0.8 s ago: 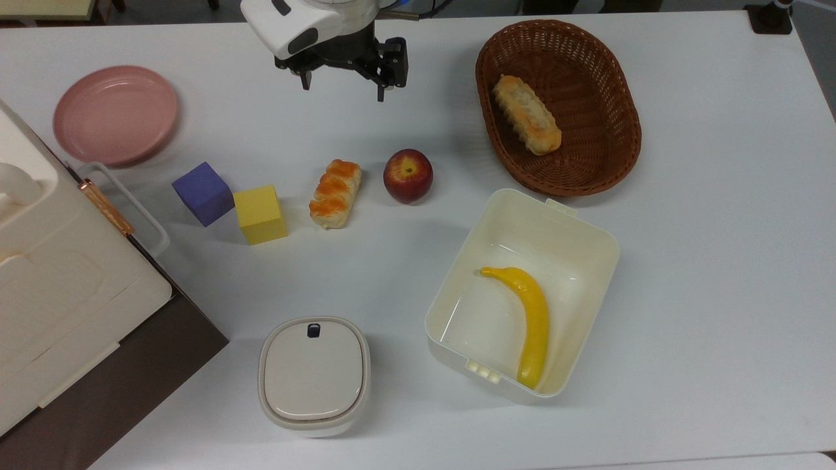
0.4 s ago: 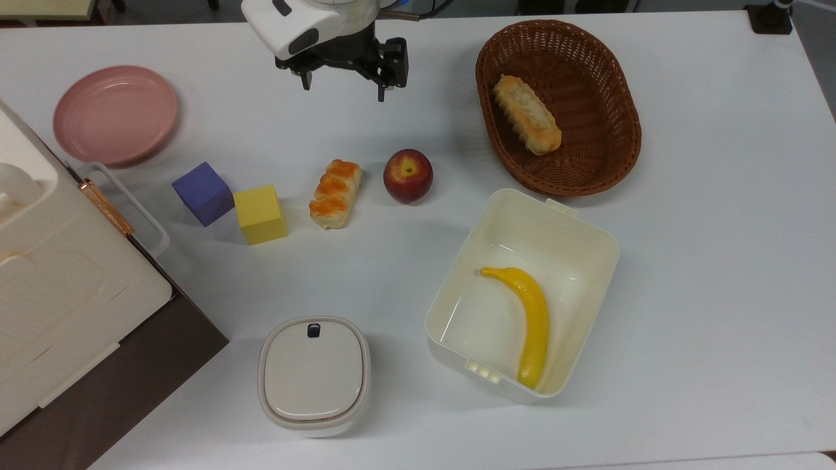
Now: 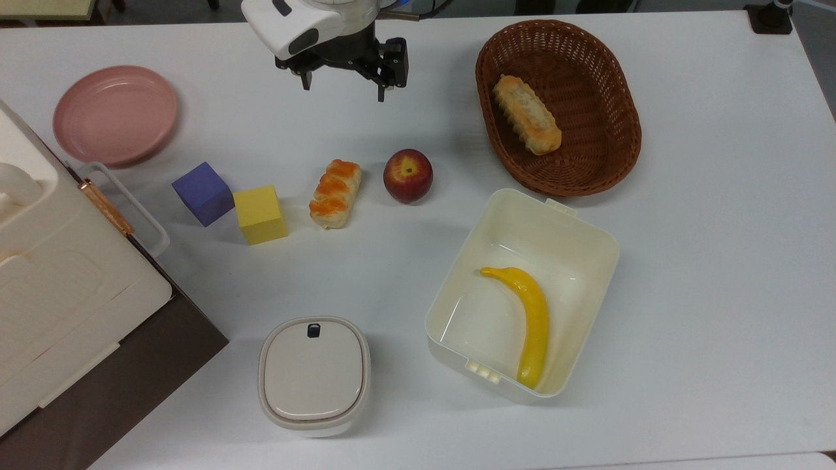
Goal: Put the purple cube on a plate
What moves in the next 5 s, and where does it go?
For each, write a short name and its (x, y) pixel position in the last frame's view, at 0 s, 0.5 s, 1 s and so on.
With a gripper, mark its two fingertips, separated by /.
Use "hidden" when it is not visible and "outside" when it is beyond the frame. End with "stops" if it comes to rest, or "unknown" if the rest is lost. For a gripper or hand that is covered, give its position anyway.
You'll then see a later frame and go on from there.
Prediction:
purple cube: (204, 193) (204, 193) (204, 193) (204, 193) (204, 193) (204, 193) (201, 194) (173, 177) (150, 153) (133, 133) (127, 127)
gripper: (311, 81)/(380, 92) (311, 83)/(379, 93) (254, 83)/(324, 92) (155, 98)/(220, 116) (147, 155)/(195, 188) (168, 169)/(208, 204) (183, 184)/(219, 215) (157, 177)/(186, 193) (136, 155)/(169, 170) (113, 131)/(149, 144) (107, 126)/(145, 136)

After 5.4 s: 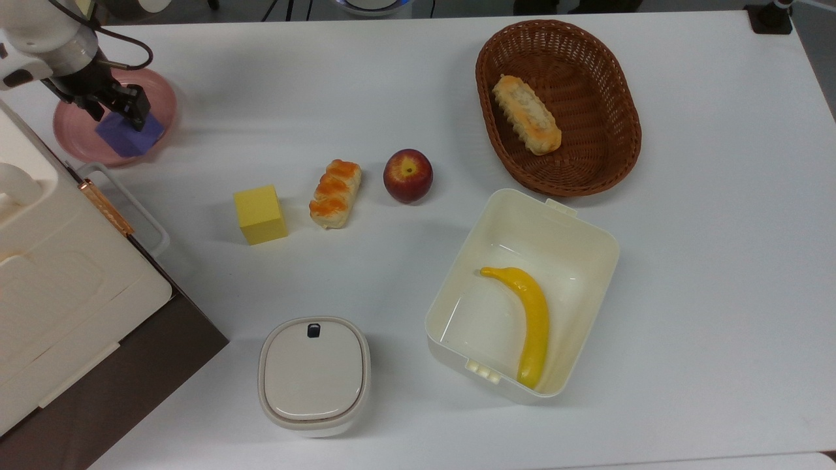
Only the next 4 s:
purple cube: (129, 131) (113, 129) (106, 128) stops
gripper: (101, 117)/(140, 127) (94, 109)/(133, 117) (66, 82)/(117, 90) (97, 103)/(150, 109) (134, 119)/(188, 128) (214, 132)/(271, 144) (269, 98)/(337, 108) (275, 59)/(347, 69) (271, 56)/(344, 67)

